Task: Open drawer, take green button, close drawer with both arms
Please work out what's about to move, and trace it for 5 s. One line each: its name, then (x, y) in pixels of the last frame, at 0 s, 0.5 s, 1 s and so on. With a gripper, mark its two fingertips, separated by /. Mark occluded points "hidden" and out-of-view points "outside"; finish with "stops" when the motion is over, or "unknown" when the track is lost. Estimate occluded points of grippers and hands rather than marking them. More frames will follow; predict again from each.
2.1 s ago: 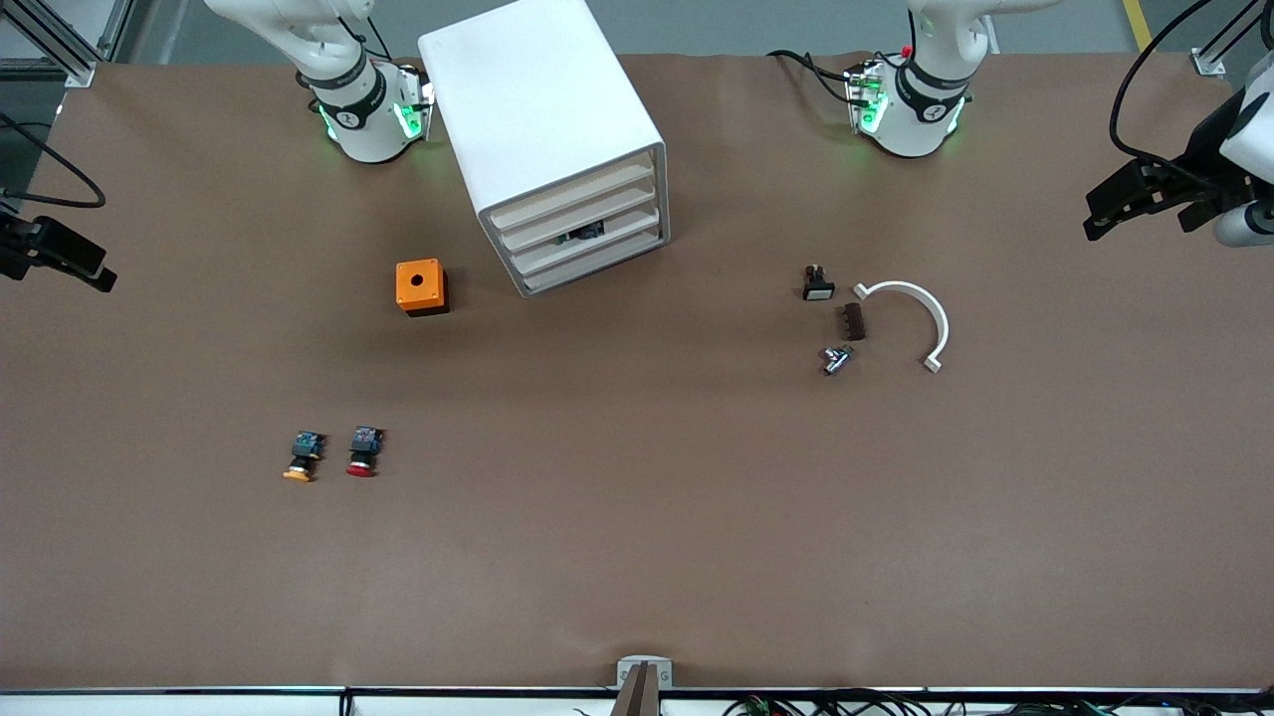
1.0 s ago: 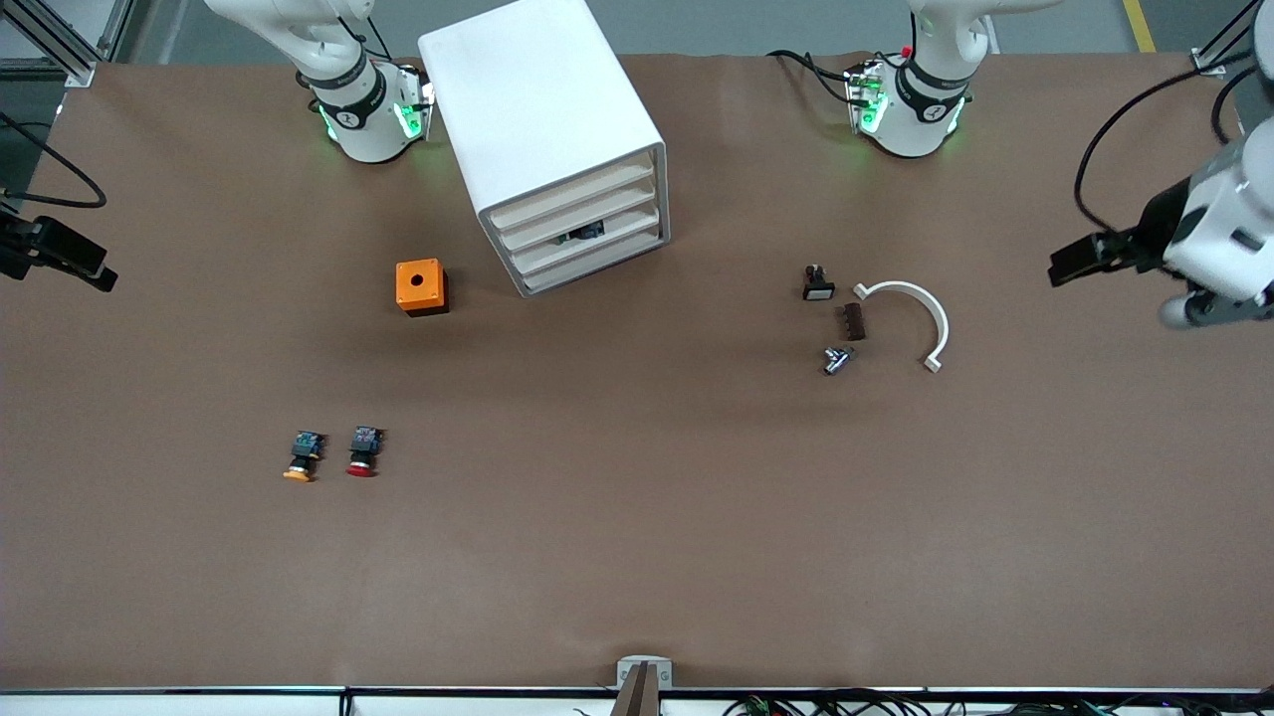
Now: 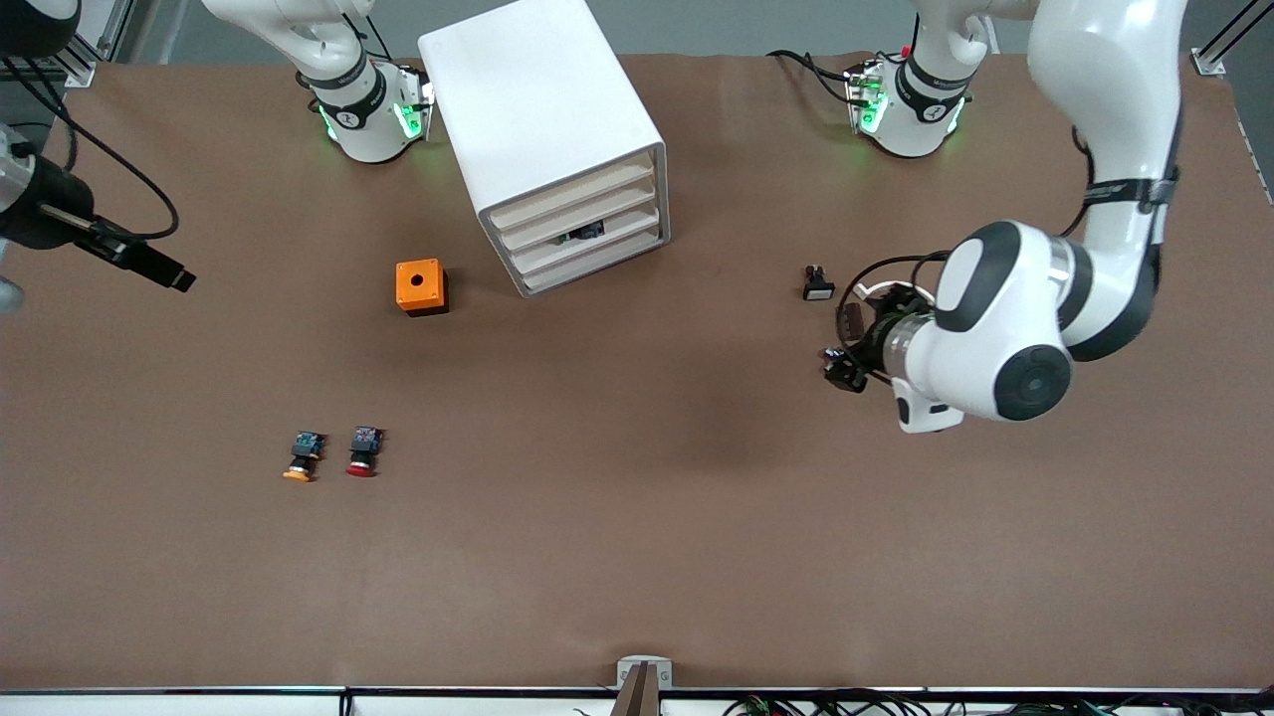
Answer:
white drawer: (573, 215) (573, 215) (573, 215) (573, 215) (573, 215) (573, 215) (573, 215) (573, 215) (577, 221) (591, 246) (601, 266)
green push button: (583, 233) (583, 233) (583, 233) (583, 233) (583, 233) (583, 233) (583, 233) (583, 233) (588, 240) (605, 269) (614, 291)
robot's left gripper: (826, 357)/(862, 305) (749, 384)/(754, 329) (701, 366)/(695, 317) (684, 348)/(670, 305) (666, 334)/(649, 296) (651, 308)/(633, 279) (631, 257)/(618, 230) (619, 228)/(615, 217) (621, 228)/(620, 222) (649, 281)/(648, 275) (666, 312)/(665, 291)
robot's right gripper: (129, 248)/(190, 282) (209, 232)/(256, 278) (249, 224)/(290, 276) (302, 221)/(341, 275) (363, 226)/(397, 281) (406, 228)/(438, 283) (441, 237)/(471, 293) (470, 247)/(497, 302) (503, 252)/(528, 307) (546, 258)/(569, 311) (587, 258)/(610, 308)

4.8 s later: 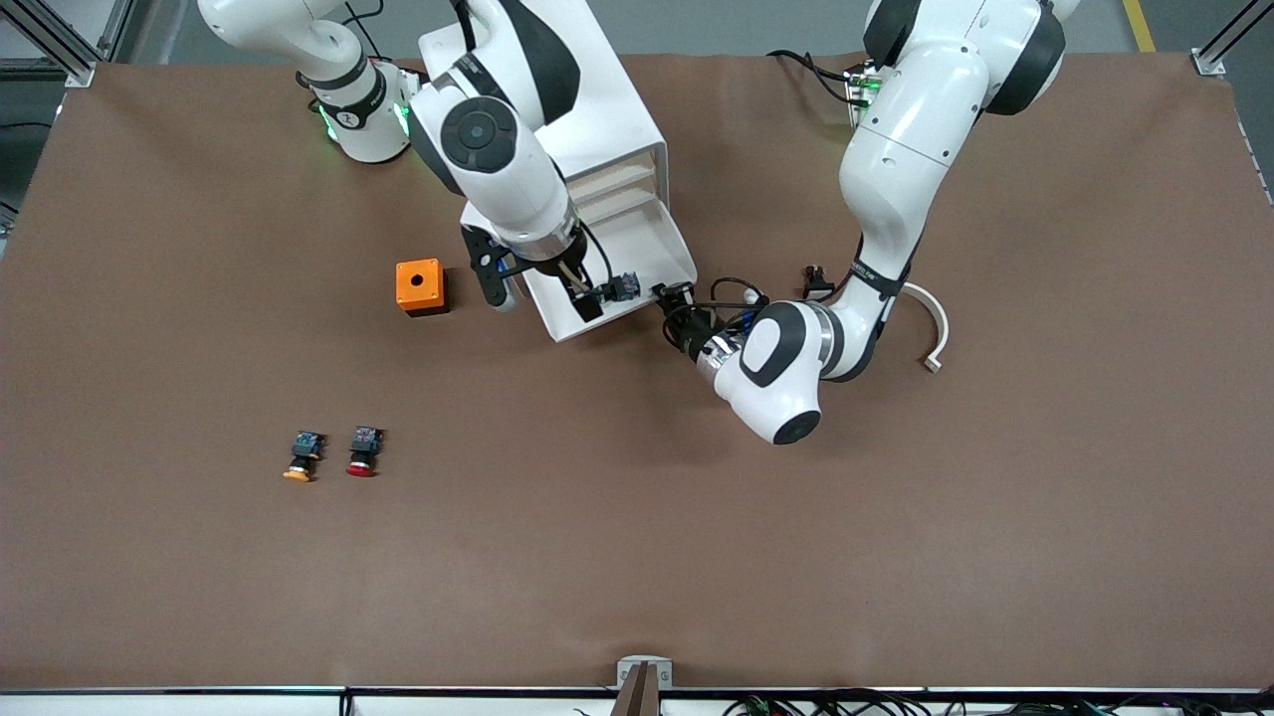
green push button: (617, 288) (611, 294) (609, 296) (609, 296) (606, 302) (600, 311) (546, 357) (460, 410) (419, 448) (425, 453) (428, 453)
robot's left gripper: (656, 294)/(655, 287) (682, 340)/(678, 303) (750, 409)/(744, 359) (791, 429)/(794, 372) (794, 427)/(808, 370) (799, 433)/(818, 376) (782, 422)/(806, 366) (750, 423)/(783, 374) (677, 402)/(719, 368) (642, 359)/(687, 334) (606, 334)/(653, 317)
robot's right gripper: (571, 258)/(594, 310) (599, 258)/(623, 306) (611, 263)/(635, 307) (613, 269)/(635, 309) (618, 282)/(629, 301) (605, 293)/(620, 310) (547, 336)/(568, 348) (449, 395)/(473, 401) (411, 429)/(433, 432) (416, 442)/(438, 443) (407, 447)/(445, 448)

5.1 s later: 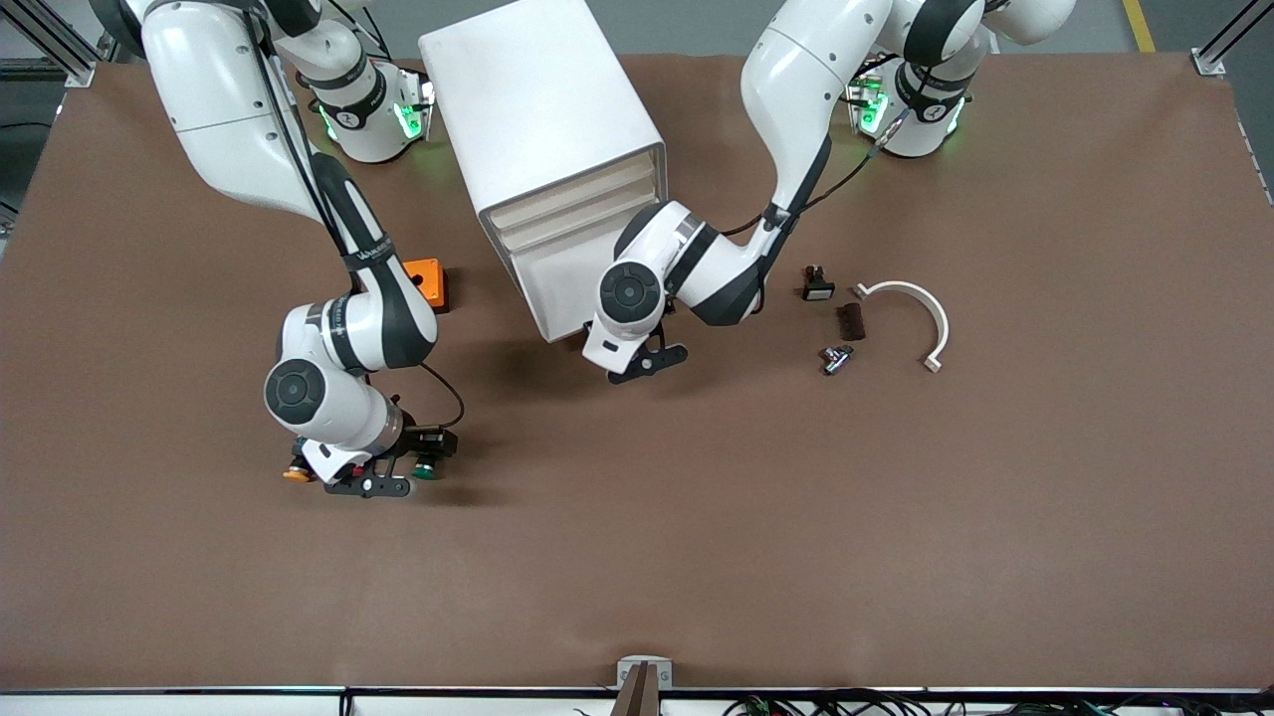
white drawer: (599, 266) (583, 233) (575, 217) stops
robot's left gripper: (603, 330)/(650, 314) (580, 297)/(628, 284) (568, 269)/(615, 258) (567, 272)/(614, 260) (667, 398)/(719, 374) (797, 446)/(852, 411) (951, 384)/(1014, 350) (1087, 311)/(1162, 289) (1106, 265)/(1188, 249) (1092, 248)/(1177, 233) (1104, 247)/(1190, 235)
robot's right gripper: (402, 449)/(445, 451) (319, 455)/(375, 459) (224, 440)/(287, 445) (157, 387)/(227, 392) (121, 322)/(194, 329) (70, 276)/(151, 285) stops

